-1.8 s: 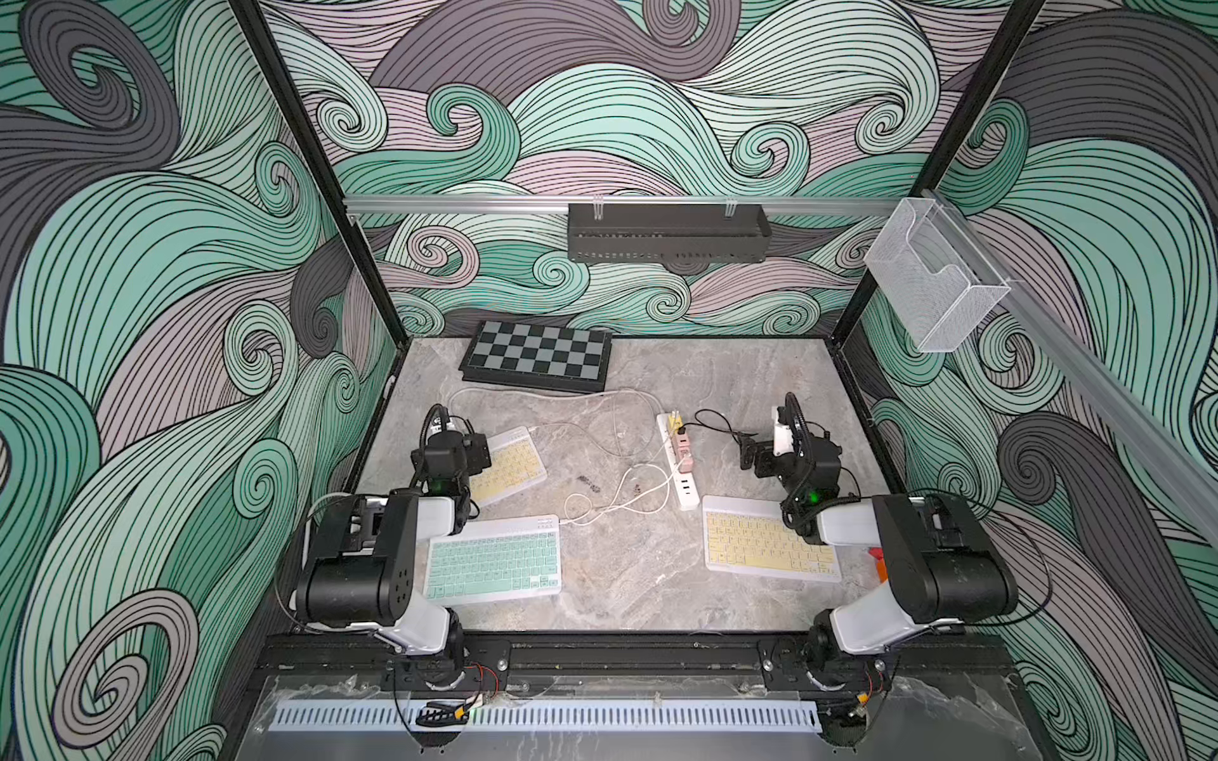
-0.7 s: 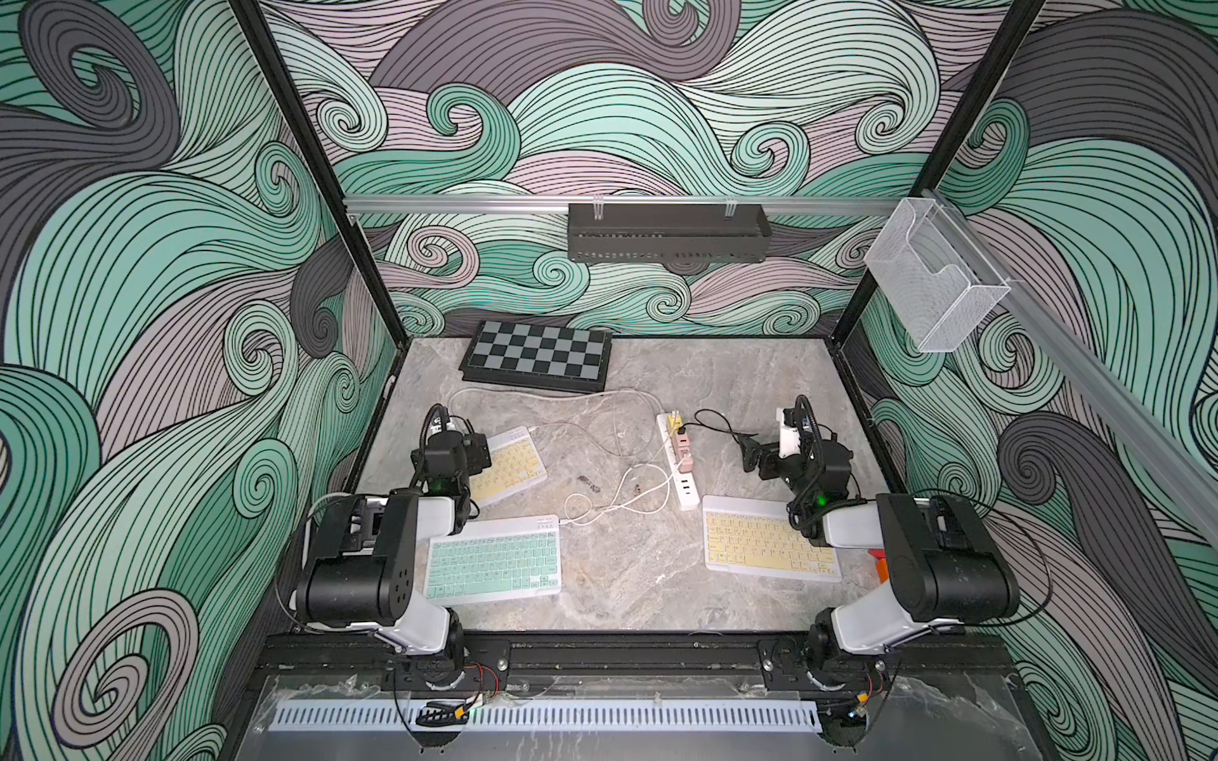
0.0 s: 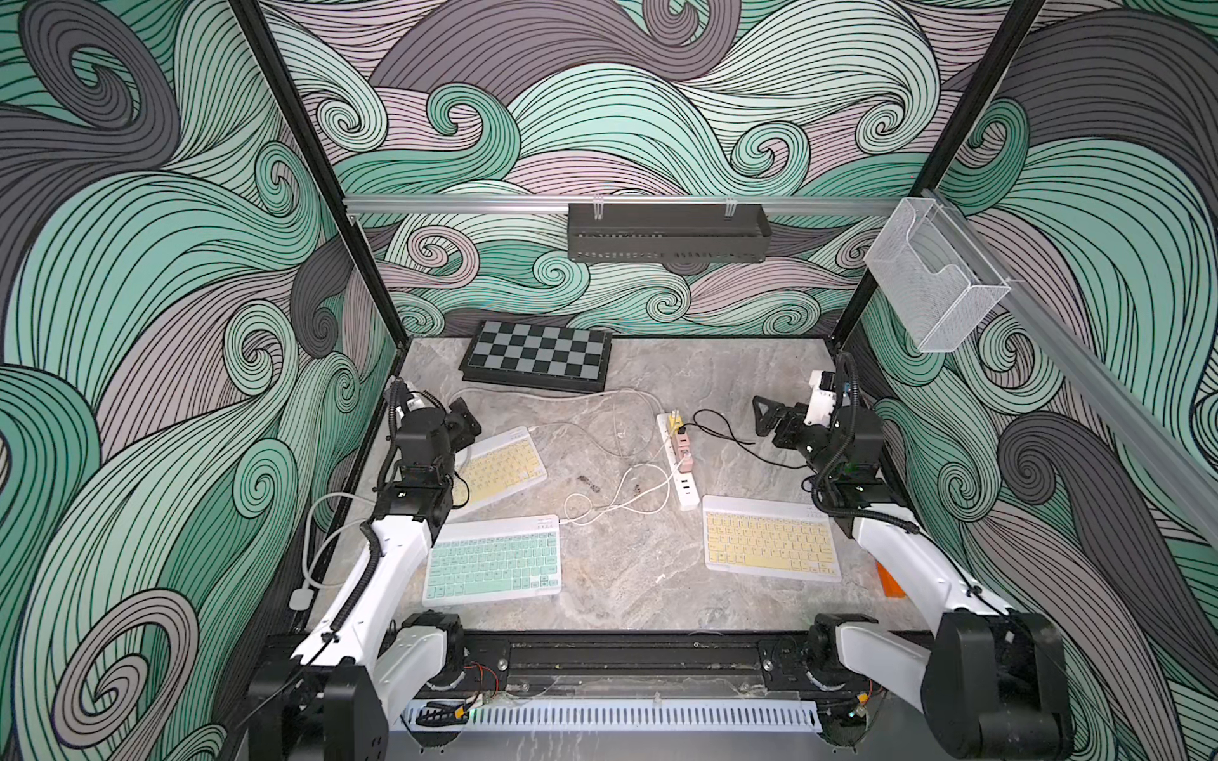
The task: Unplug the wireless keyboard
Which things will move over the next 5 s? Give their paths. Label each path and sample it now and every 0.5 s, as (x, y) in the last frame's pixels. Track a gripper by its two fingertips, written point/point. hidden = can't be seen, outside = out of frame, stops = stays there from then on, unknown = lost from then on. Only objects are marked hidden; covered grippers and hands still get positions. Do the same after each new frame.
robot's left gripper: (425, 423)/(462, 402) (490, 459)/(522, 443) (529, 469)/(559, 461) (544, 472)/(574, 465) (548, 469)/(578, 462) (549, 468)/(578, 461) (550, 467)/(579, 460) (554, 469)/(582, 461) (584, 460)/(610, 451) (628, 443)/(649, 431) (641, 444)/(658, 432)
robot's right gripper: (754, 400)/(793, 406) (724, 454)/(755, 464) (707, 477)/(738, 480) (688, 478)/(717, 477) (684, 469)/(712, 465) (675, 464)/(700, 459) (676, 460)/(690, 457) (678, 461)/(689, 458) (675, 454)/(686, 451) stops

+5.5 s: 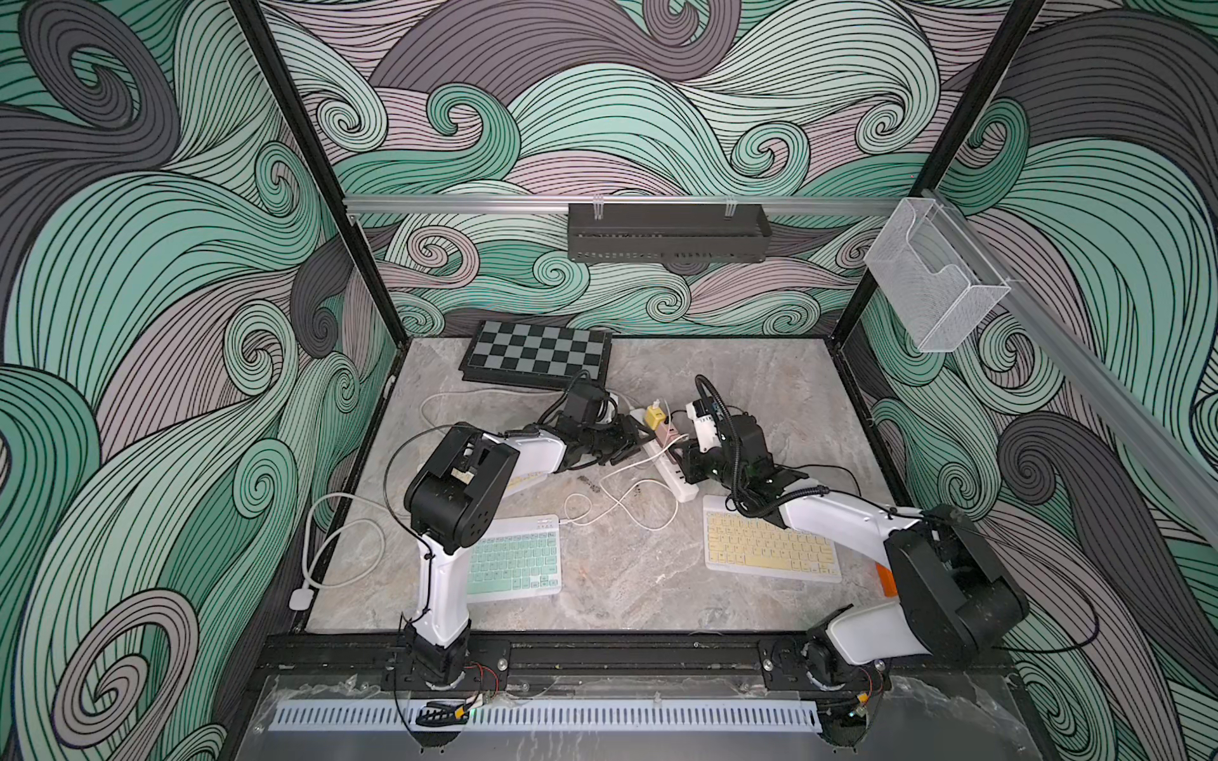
white power strip: (666, 453) (665, 450) (663, 447) (662, 445) (662, 444) (661, 445) (662, 442) (658, 441) (649, 442) (628, 449) (633, 448)
pink charger block: (681, 451) (681, 448) (681, 444) (682, 441) (683, 440) (682, 441) (684, 438) (682, 438) (687, 432) (697, 422) (698, 422)
robot's left gripper: (641, 449)/(655, 437) (650, 441)/(656, 434) (650, 437)/(655, 431) (650, 431)/(655, 425) (648, 430)/(653, 424) (642, 432)/(647, 426) (645, 428)/(649, 421) (637, 429)/(643, 423) (638, 424)/(644, 418) (602, 442)/(609, 435) (615, 436)/(621, 430)
robot's right gripper: (669, 448)/(680, 445) (671, 444)/(681, 442) (671, 444)/(681, 442) (667, 435)/(682, 433) (670, 434)/(680, 433) (670, 434)/(679, 433) (677, 428)/(686, 428) (669, 430)/(678, 428) (675, 426)/(683, 425) (690, 408)/(699, 406) (687, 410)/(696, 408)

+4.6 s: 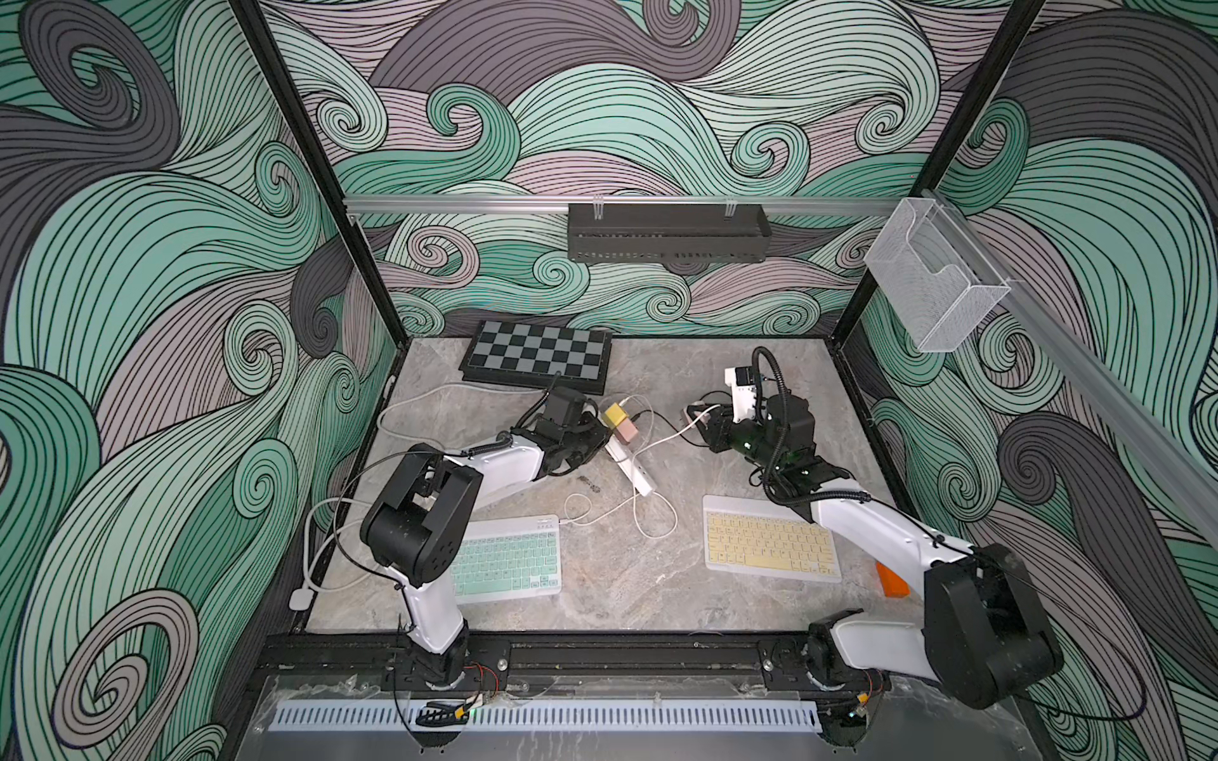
white power strip: (624, 451) (636, 447) (643, 439) stops
pink charger block: (698, 420) (698, 422) (702, 424) (713, 427) (709, 433) (693, 453) (675, 483) (674, 491) (679, 492) (685, 491) hidden
robot's left gripper: (604, 440)/(610, 434) (617, 436)/(623, 430) (621, 438)/(632, 426) (613, 425)/(633, 411) (629, 455)/(654, 459) (639, 443)/(663, 451) (610, 456)/(634, 462) (610, 461)/(634, 464) (622, 475)/(647, 477) (666, 491)/(694, 502) (665, 485)/(694, 502)
robot's right gripper: (689, 408)/(698, 407) (686, 409)/(695, 407) (689, 411)/(699, 409) (701, 415)/(711, 415) (703, 419)/(713, 419) (681, 429)/(690, 428) (665, 475)/(675, 475) (663, 488)/(686, 485) (674, 474)/(706, 474) (703, 463)/(728, 473) (711, 455)/(733, 467)

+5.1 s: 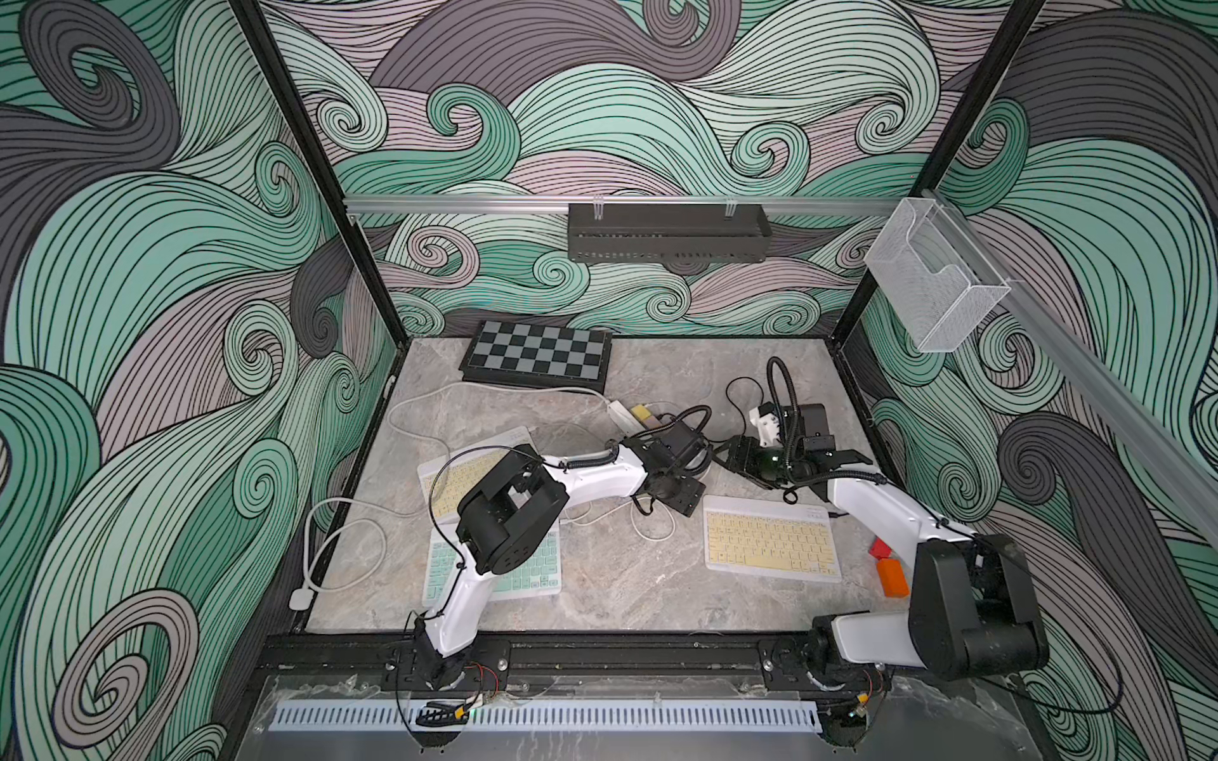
robot's left gripper: (667, 486)/(696, 502) (670, 485)/(692, 499) (667, 486)/(683, 496) (651, 441)/(665, 448) (665, 451)/(674, 456) (661, 446)/(670, 450) stops
robot's right gripper: (711, 455)/(733, 467) (710, 454)/(731, 466) (710, 455)/(729, 467) (702, 422)/(709, 421) (681, 428)/(681, 420) (674, 431)/(673, 428) (674, 428)/(674, 426) (680, 423)/(679, 423) stops

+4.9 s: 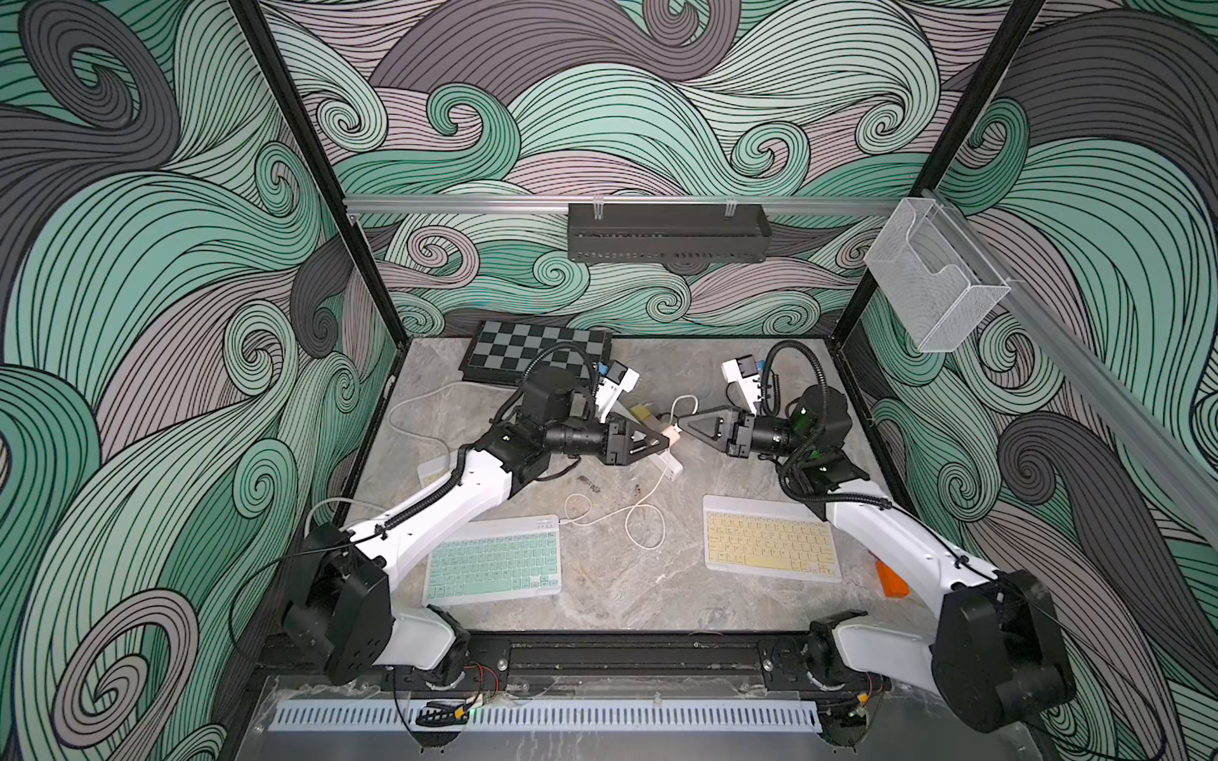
pink charger block: (672, 434) (670, 436) (646, 465) (630, 460) (618, 458) (613, 467) hidden hidden hidden hidden hidden
robot's left gripper: (655, 440)/(664, 445) (652, 440)/(661, 444) (630, 477)/(641, 478) (609, 464)/(623, 465) (603, 460)/(618, 461) (599, 474)/(614, 475) (603, 483)/(619, 487) (620, 477)/(636, 483) (629, 472)/(646, 478) (632, 481)/(648, 488) (616, 492)/(641, 502)
robot's right gripper: (680, 419)/(680, 419) (680, 420)/(680, 420) (705, 386)/(706, 386) (686, 415)/(687, 415) (687, 464)/(690, 464) (689, 475)/(708, 479) (695, 455)/(722, 459) stops

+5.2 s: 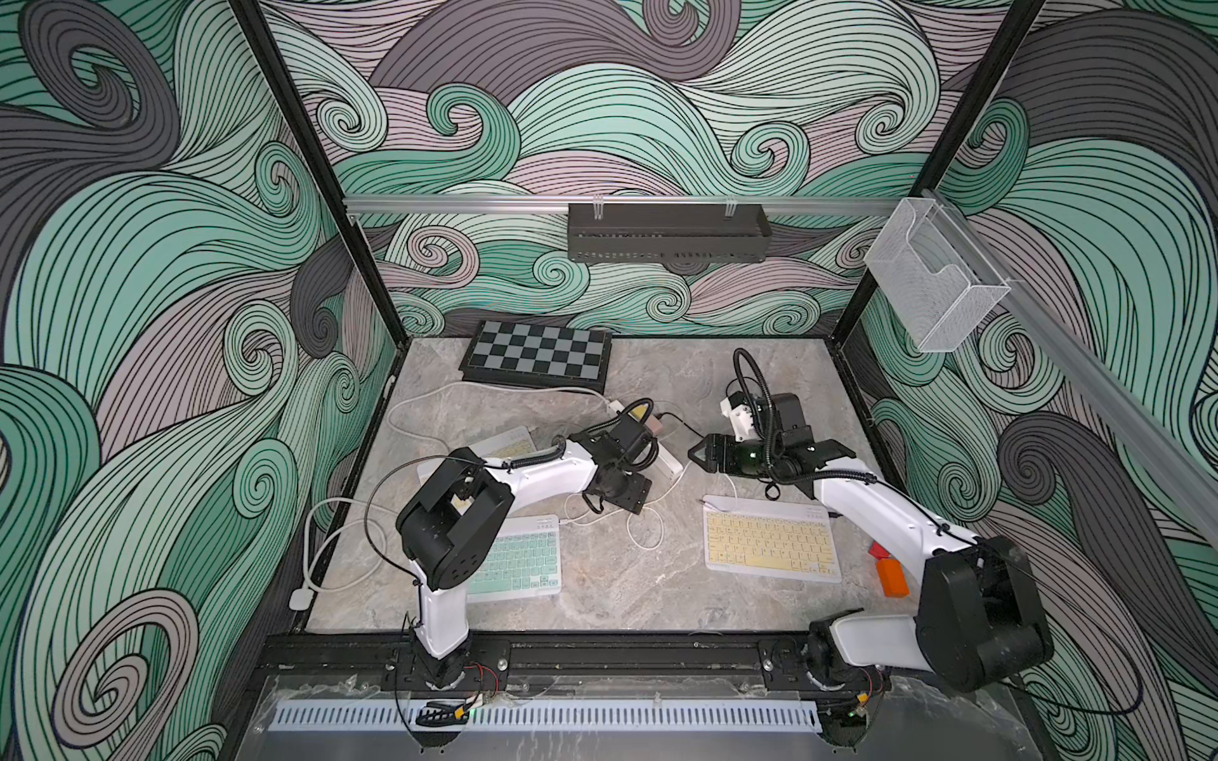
white charging cable: (649, 504) (649, 504) (649, 504) (649, 504) (650, 504) (651, 504) (657, 494) (666, 479) (666, 478) (668, 476) (672, 466)
mint green keyboard: (493, 559) (493, 559) (493, 559) (493, 559) (505, 553) (531, 539) (571, 521) (607, 504) stops
robot's left gripper: (609, 488)/(641, 501) (569, 488)/(594, 497) (564, 514)/(585, 523) (574, 513)/(587, 519) (583, 510)/(584, 510) (607, 474)/(608, 475) (649, 435)/(650, 435) (664, 427)/(665, 427) (667, 428)/(668, 428) (667, 425)/(668, 425) (634, 420)/(663, 419)
robot's right gripper: (689, 454)/(715, 459) (689, 457)/(715, 461) (687, 458)/(712, 463) (689, 454)/(714, 458) (689, 453)/(713, 458) (674, 460)/(693, 462) (663, 462)/(678, 461) (651, 457)/(663, 456) (649, 442)/(658, 442) stops

